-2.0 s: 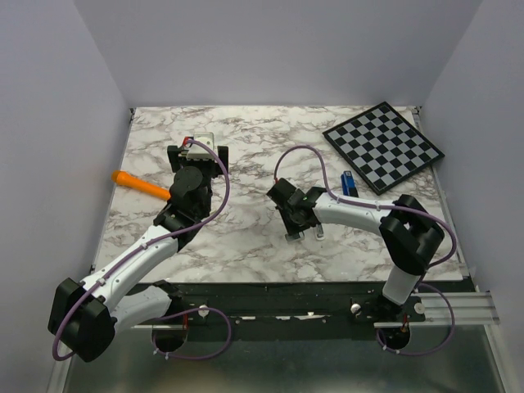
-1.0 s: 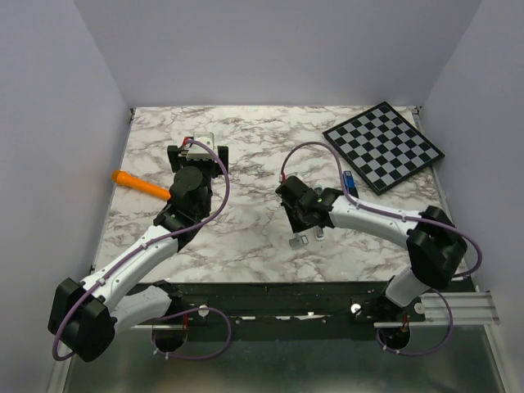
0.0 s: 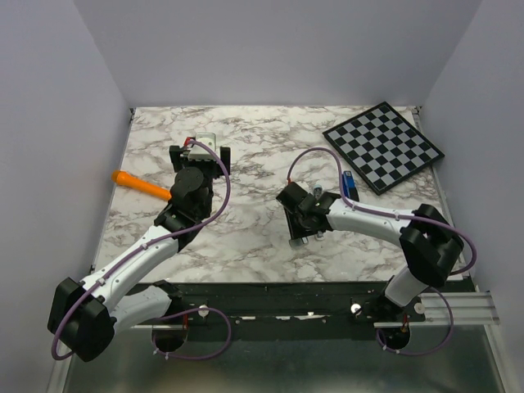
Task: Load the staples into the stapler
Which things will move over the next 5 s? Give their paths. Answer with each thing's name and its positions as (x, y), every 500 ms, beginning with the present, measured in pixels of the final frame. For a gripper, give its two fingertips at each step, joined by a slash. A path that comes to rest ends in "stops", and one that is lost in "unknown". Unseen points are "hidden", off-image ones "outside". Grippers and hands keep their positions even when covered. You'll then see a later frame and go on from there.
robot's right gripper: (293, 235)/(301, 233) (294, 235)/(299, 233) (297, 234)/(299, 233) (303, 223)/(305, 223) (318, 215)/(319, 215) (321, 219)/(323, 219) stops

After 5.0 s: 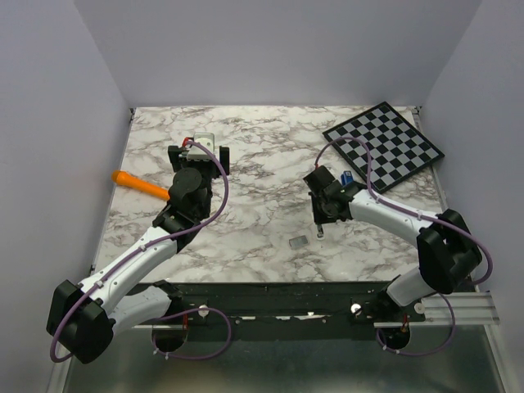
robot's left gripper: (187, 145)/(219, 146) (187, 145)/(220, 146) (187, 145)/(220, 146) (187, 145)/(220, 146) (188, 145)/(220, 146) (188, 145)/(220, 146) (188, 145)/(220, 147) (208, 145)/(238, 151) (271, 153)/(293, 168) (300, 175)/(318, 188) (306, 180)/(320, 190)
robot's right gripper: (319, 221)/(320, 220) (320, 218)/(321, 218) (319, 220)/(321, 220) (319, 220)/(321, 220) (319, 221)/(320, 221) (316, 223)/(324, 222) (318, 218)/(327, 217) (314, 207)/(332, 207) (319, 235)/(334, 234) (317, 230)/(324, 229) (318, 230)/(322, 230)

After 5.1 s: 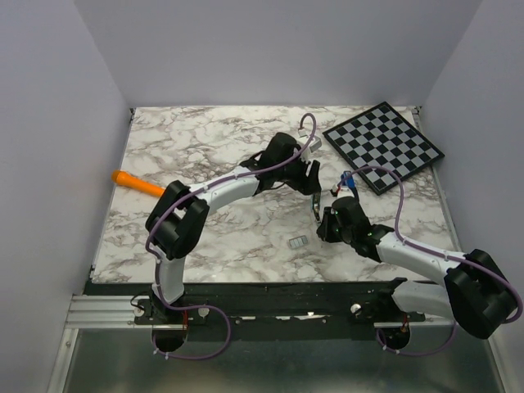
light blue stapler: (318, 212) (318, 212) (318, 214) (318, 218) (318, 221) stops
robot's left gripper: (308, 181)/(320, 189) (312, 186)/(319, 191) (313, 192)/(317, 196) (318, 206)/(322, 211) (316, 208)/(321, 212) (315, 222)/(324, 229) (274, 192)/(289, 197) (241, 181)/(260, 186) (208, 174)/(236, 178) (192, 176)/(222, 179) (189, 175)/(220, 178)
robot's right gripper: (318, 230)/(322, 230) (318, 230)/(322, 229) (318, 230)/(322, 229) (319, 230)/(322, 229) (319, 231)/(325, 231) (320, 230)/(325, 229) (319, 230)/(329, 230) (323, 234)/(334, 234) (325, 226)/(341, 226) (320, 222)/(336, 220) (319, 230)/(329, 228)

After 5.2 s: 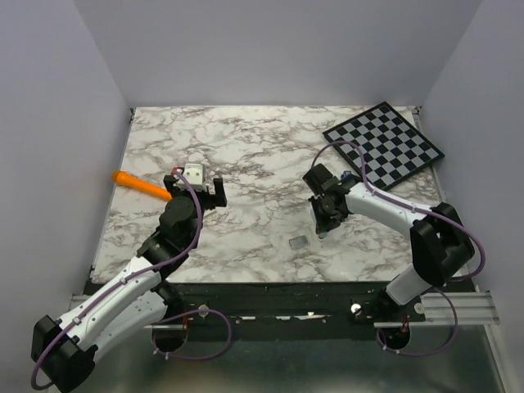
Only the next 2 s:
light blue stapler: (319, 223) (319, 223) (334, 200) stops
robot's left gripper: (189, 175)/(220, 178) (189, 175)/(219, 177) (188, 175)/(219, 177) (177, 175)/(207, 173) (143, 175)/(175, 166)
robot's right gripper: (322, 231)/(325, 230) (321, 232)/(326, 231) (334, 207)/(339, 207) (334, 190)/(351, 190) (396, 165)/(428, 175)

